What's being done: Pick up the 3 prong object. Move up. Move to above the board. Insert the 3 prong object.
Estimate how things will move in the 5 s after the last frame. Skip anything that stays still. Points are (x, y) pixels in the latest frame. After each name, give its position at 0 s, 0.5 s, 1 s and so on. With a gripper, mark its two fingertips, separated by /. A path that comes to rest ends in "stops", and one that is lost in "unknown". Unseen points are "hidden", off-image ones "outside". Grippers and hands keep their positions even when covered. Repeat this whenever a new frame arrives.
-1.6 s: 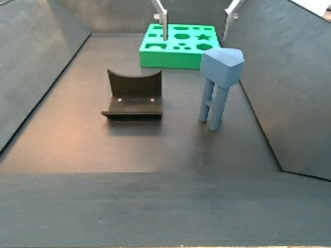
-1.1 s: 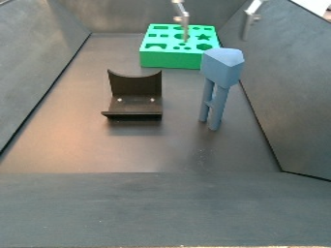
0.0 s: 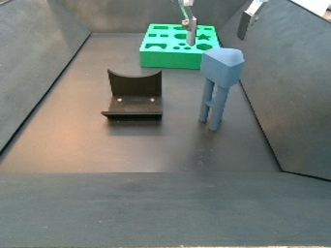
blue three-prong object: (219, 84) (219, 84) (219, 84) (219, 84) (216, 87) (219, 87) (223, 77) (233, 62) (260, 57) (238, 30) (211, 5)
gripper: (194, 44)/(237, 39) (197, 52)/(236, 44) (202, 57)/(239, 48) (203, 74)/(236, 62) (210, 74)/(224, 68) (215, 74)/(229, 69) (216, 71)/(230, 65) (222, 46)/(237, 41) (256, 41)/(270, 36) (230, 3)/(248, 1) outside

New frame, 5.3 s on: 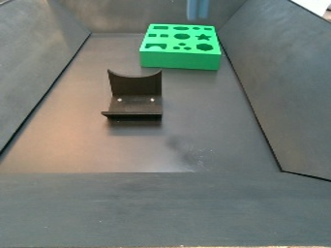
blue three-prong object: (199, 1) hidden hidden hidden (180, 1) (180, 2) (182, 6) (183, 10) (184, 13) (183, 15) (183, 17)

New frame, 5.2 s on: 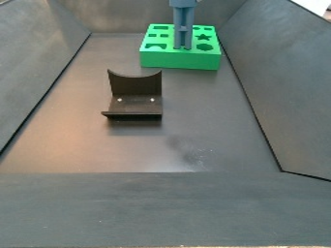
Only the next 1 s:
blue three-prong object: (183, 17) (184, 23) (182, 31)
gripper: outside (181, 5)/(193, 7) (180, 13)/(192, 15)

